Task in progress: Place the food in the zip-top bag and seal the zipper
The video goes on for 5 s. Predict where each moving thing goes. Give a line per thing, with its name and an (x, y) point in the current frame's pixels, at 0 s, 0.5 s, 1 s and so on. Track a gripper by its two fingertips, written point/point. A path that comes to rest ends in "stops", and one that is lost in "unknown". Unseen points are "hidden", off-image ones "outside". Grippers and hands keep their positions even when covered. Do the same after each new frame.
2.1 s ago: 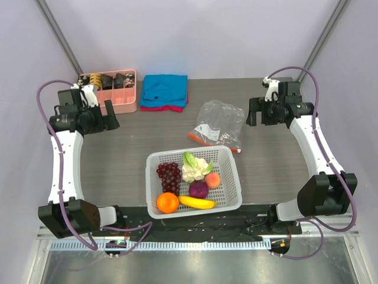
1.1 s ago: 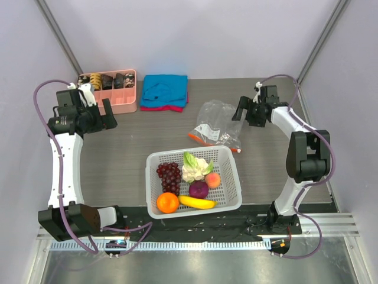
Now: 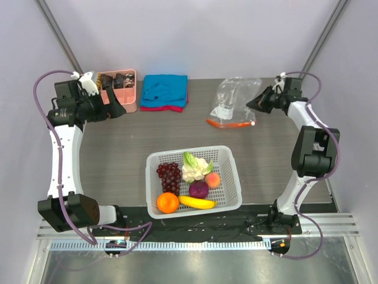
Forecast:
clear zip-top bag with orange zipper: (235, 103) (234, 95) (226, 107) (223, 117) (224, 121) (226, 121) (218, 106) (210, 108) (208, 111) (210, 115) (228, 122)
robot's left gripper: (106, 114)/(125, 110) (135, 109)/(152, 113) (182, 123)/(188, 138) (201, 134)/(204, 149) (207, 141)/(210, 154) (214, 129)/(215, 129) (203, 103)/(204, 103) (204, 105)/(204, 105) (206, 105)/(206, 105) (197, 110)/(197, 110) (200, 114)/(201, 114)
robot's right gripper: (246, 106)/(246, 106) (248, 88)/(248, 89) (239, 104)/(239, 104) (235, 116)/(235, 116) (235, 118)/(235, 118) (235, 103)/(235, 114) (258, 83)/(275, 85) (227, 111)/(242, 108) (211, 107)/(224, 105) (228, 102)/(228, 102) (251, 109)/(251, 109)

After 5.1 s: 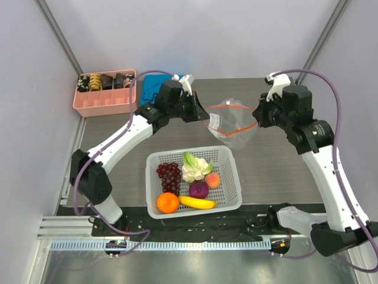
clear zip-top bag with orange zipper: (232, 123) (242, 143) (247, 156) (247, 156) (247, 156) (248, 156) (246, 154) (245, 153) (247, 150) (249, 144) (242, 139)
white cauliflower with green leaves: (196, 168) (196, 168) (196, 168) (196, 168) (196, 169) (196, 171) (195, 165) (210, 151) (221, 146) (225, 145) (226, 138)
robot's left gripper: (209, 117)/(210, 117) (210, 130)/(221, 130) (187, 139)/(192, 157) (197, 157)/(193, 177) (198, 159)/(196, 177) (199, 162)/(199, 172) (195, 164)/(195, 166) (208, 135)/(210, 137) (227, 146)/(230, 147) (220, 135)/(224, 135) (221, 129)/(225, 129)
robot's right gripper: (255, 113)/(255, 113) (257, 134)/(257, 134) (253, 143)/(253, 143) (252, 143)/(252, 143) (252, 143)/(252, 143) (252, 143)/(252, 143) (251, 142)/(251, 142) (248, 140)/(248, 140) (247, 140)/(247, 140) (244, 142)/(244, 142) (234, 135)/(234, 135)

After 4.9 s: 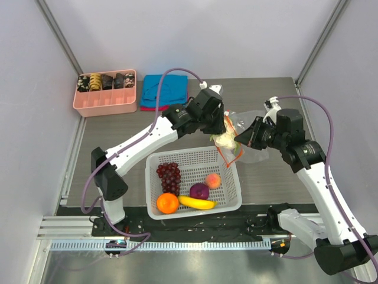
clear zip-top bag with orange zipper: (243, 138) (239, 142) (235, 140) (240, 137) (247, 136) (253, 152) stops
white cauliflower with green leaves: (226, 138) (226, 137) (230, 145) (242, 144) (243, 147) (247, 164) stops
peach: (213, 181) (213, 181) (213, 181) (213, 181) (213, 181) (213, 181) (213, 181) (215, 178) (224, 165) (249, 144) (256, 142)
robot's left gripper: (220, 130)/(225, 130) (215, 129)/(230, 129) (191, 116)/(200, 116) (210, 141)/(215, 142) (233, 132)/(233, 132) (224, 139)/(235, 144) (205, 159)/(214, 176) (210, 171)/(215, 187) (220, 158)/(224, 168) (248, 135)/(255, 144) (251, 126)/(263, 140)
robot's right gripper: (236, 139)/(236, 139) (236, 126)/(236, 126) (237, 123)/(237, 123) (239, 122)/(239, 122) (269, 123)/(269, 123) (273, 140)/(273, 140) (270, 142)/(270, 142) (268, 142)/(268, 142) (267, 143)/(267, 143) (266, 143)/(266, 143) (271, 140)/(271, 140)

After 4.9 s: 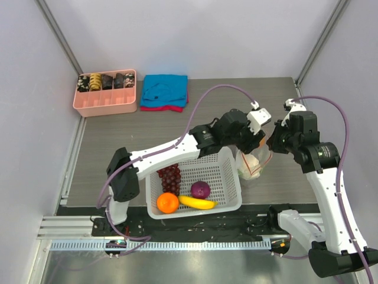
clear zip-top bag with orange zipper: (253, 153) (255, 148) (254, 147) (252, 146) stops
peach: (258, 141) (250, 145) (245, 147) (243, 146) stops
purple onion: (200, 190) (200, 190) (200, 190) (201, 190) (199, 187) (199, 187) (199, 186) (205, 173) (241, 120) (247, 139) (249, 162)
robot's left gripper: (251, 135)/(258, 145) (236, 120)/(252, 135) (197, 144)/(208, 163) (199, 174)/(203, 193) (203, 178)/(204, 183) (209, 158)/(212, 177) (197, 173)/(200, 191) (201, 170)/(204, 184) (242, 116)/(252, 130) (246, 128)/(259, 141) (220, 115)/(235, 132)
robot's right gripper: (269, 142)/(269, 142) (275, 130)/(275, 130) (268, 129)/(268, 129) (264, 127)/(264, 127) stops

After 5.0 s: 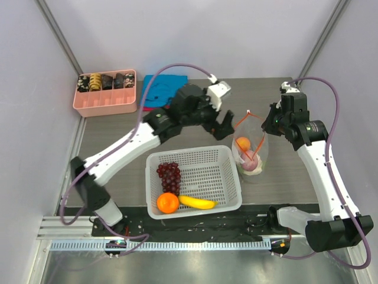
bunch of dark red grapes: (169, 177) (169, 177) (169, 177) (171, 177) (186, 171) (212, 146) (254, 136) (258, 132) (248, 126) (249, 135) (247, 143)
yellow banana: (197, 203) (197, 203) (197, 203) (197, 202) (201, 199) (202, 195) stops
orange: (168, 202) (168, 202) (168, 202) (168, 201) (174, 197) stops
robot's left gripper: (220, 115)/(235, 132) (166, 169)/(171, 190) (161, 169)/(178, 182) (164, 176)/(184, 183) (188, 170)/(188, 170) (213, 137)/(214, 137) (261, 134)/(261, 135) (258, 127)/(259, 127) (248, 124)/(249, 124) (247, 131)/(251, 132) (230, 124)/(243, 130)

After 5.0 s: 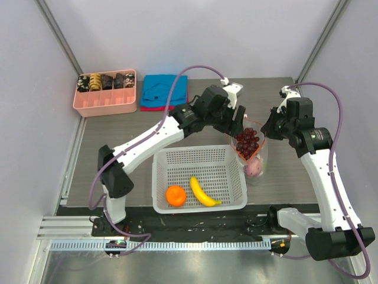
bunch of dark red grapes: (247, 143) (249, 142) (254, 142) (255, 146) stops
yellow banana: (202, 195) (202, 195) (202, 195) (201, 195) (200, 195) (200, 195) (202, 188) (218, 143) (237, 117) (246, 128) (245, 143)
robot's left gripper: (230, 124)/(243, 130) (225, 133)/(235, 137) (247, 132)/(247, 132) (241, 132)/(244, 134) (196, 140)/(201, 159) (199, 186)/(190, 201) (197, 192)/(195, 196) (208, 166)/(207, 172) (238, 115)/(243, 117) (244, 128)/(249, 129) (239, 135)/(252, 137)
robot's right gripper: (263, 129)/(263, 129) (263, 130)/(263, 130) (274, 126)/(274, 126) (275, 135)/(275, 135) (273, 135)/(273, 135) (268, 133)/(268, 133) stops

